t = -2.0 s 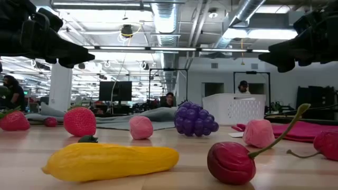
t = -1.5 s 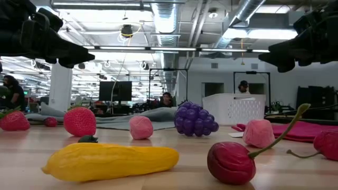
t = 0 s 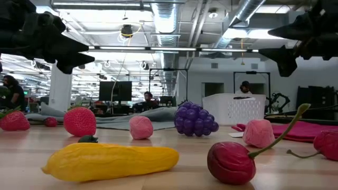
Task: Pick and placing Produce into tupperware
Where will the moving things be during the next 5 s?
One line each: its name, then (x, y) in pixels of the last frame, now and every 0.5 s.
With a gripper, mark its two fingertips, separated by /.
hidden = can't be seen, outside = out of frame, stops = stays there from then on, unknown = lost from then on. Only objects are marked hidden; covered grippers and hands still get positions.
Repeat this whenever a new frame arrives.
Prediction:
purple toy grapes: (195, 119) (195, 119) (195, 119) (195, 119) (195, 119) (195, 119) (200, 120) (224, 119) (242, 120) (246, 121) (247, 121)
robot's left gripper: (94, 60)/(89, 51) (95, 59)/(92, 46) (95, 31)/(88, 13) (95, 26)/(88, 10) (97, 30)/(89, 12) (91, 24)/(79, 4) (85, 21)/outside (81, 17)/outside (82, 21)/outside stops
robot's right gripper: (266, 35)/(257, 53) (262, 32)/(256, 51) outside/(267, 10) outside/(238, 15) (214, 39)/(211, 54) (194, 94)/(192, 96) (185, 122)/(189, 121) (199, 112)/(200, 111) (216, 113)/(225, 113) (226, 112)/(239, 113) (233, 103)/(257, 107)

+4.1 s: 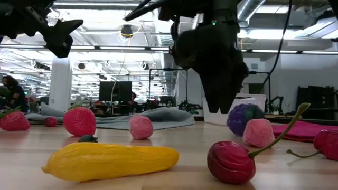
purple toy grapes: (246, 120) (246, 121) (247, 121) (245, 121) (240, 121) (241, 122) (238, 117) (227, 101) (221, 71) (217, 62) hidden
robot's left gripper: (82, 21)/outside (82, 21)/outside (82, 20)/outside (81, 20)/outside (82, 23)/outside (82, 25)/outside (81, 26)/(64, 2) (82, 27)/(64, 2) (82, 27)/(64, 3) (82, 30)/(65, 6) (81, 35)/(65, 12)
robot's right gripper: (215, 112)/(226, 113) (228, 112)/(242, 112) (226, 103)/(253, 109) (226, 108)/(259, 112) (221, 120)/(253, 124) (224, 119)/(252, 123) (230, 145)/(258, 146) (209, 112)/(234, 116) (212, 80)/(229, 80) (207, 65)/(222, 66) (215, 84)/(230, 82)

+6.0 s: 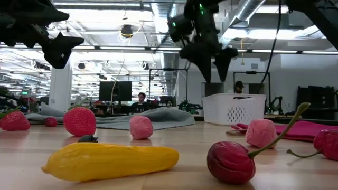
robot's left gripper: (83, 40)/(69, 19) (79, 23)/outside (82, 14)/outside (82, 16)/outside (82, 27)/(64, 4) (81, 32)/(64, 10) (81, 33)/(64, 10) (81, 33)/(63, 10) (81, 35)/(64, 12) stops
robot's right gripper: (209, 81)/(222, 80) (174, 30)/(186, 45) outside outside outside (259, 30)/(251, 41) (298, 18)/(262, 51) outside/(249, 52) outside/(282, 117) outside/(285, 141) outside/(284, 142)

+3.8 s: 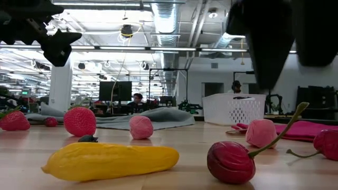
red cherry with stem: (329, 146) hidden hidden hidden hidden (330, 146) (286, 78) (244, 25) (219, 21) (216, 54) (214, 83)
round pink toy fruit: (261, 134) (261, 134) (261, 134) (261, 134) (261, 134) (261, 134) (245, 132) (235, 131) stops
robot's left gripper: (81, 35)/(63, 12) (81, 35)/(64, 13) (81, 36)/(64, 13) (80, 36)/(63, 13) (79, 35)/(60, 12) (79, 36)/(61, 13) (80, 36)/(62, 13) (80, 39)/(63, 17) (80, 39)/(64, 17) (81, 44)/(66, 22) (84, 55)/(74, 36)
robot's right gripper: (329, 82)/(271, 95) outside/(288, 141) outside/(284, 141) (323, 157)/(290, 145) (332, 178)/(305, 163) (319, 176)/(317, 175) (261, 94)/(260, 94) (219, 14)/(219, 15) (210, 24)/(210, 24) (210, 58)/(210, 58) (209, 88)/(209, 88)

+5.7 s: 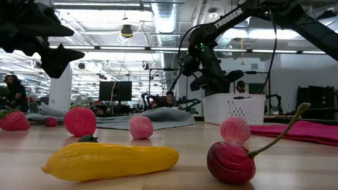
red toy strawberry: (80, 121) (80, 121) (80, 121) (80, 121) (80, 121) (80, 121) (80, 121) (80, 121) (80, 121) (80, 121) (90, 116)
robot's left gripper: (84, 54)/(73, 35) (84, 55)/(74, 36) (85, 54)/(74, 36) (85, 48)/(74, 29) (85, 41)/(72, 20) (83, 39)/(68, 19) (83, 73)/(83, 53) (80, 88)/(83, 69) (85, 109)/(92, 93) (87, 114)/(93, 103) (105, 93)/(105, 93)
robot's right gripper: (225, 103)/(227, 102) (221, 102)/(226, 100) (202, 69)/(207, 70) (178, 6)/(184, 17) outside outside outside outside/(268, 5) (280, 11)/(272, 22) stops

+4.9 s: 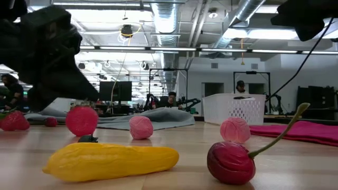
red toy strawberry: (82, 120) (122, 102) (179, 53) (195, 37) (203, 54) (218, 83) hidden hidden hidden hidden hidden
robot's left gripper: (99, 98)/(99, 98) (133, 77)/(133, 77) (190, 28)/(190, 28) (196, 18)/(196, 18) (210, 41)/(210, 41) (225, 75)/(225, 75) (219, 85)/(223, 81) (223, 53)/(228, 42) outside outside outside
robot's right gripper: (280, 11)/(272, 22) (280, 11)/(272, 22) (280, 11)/(273, 22) (280, 11)/(273, 23) (280, 13)/(273, 24) (283, 19)/(275, 29) (283, 19)/(275, 29) outside/(269, 2) outside outside (228, 24)/(228, 43)

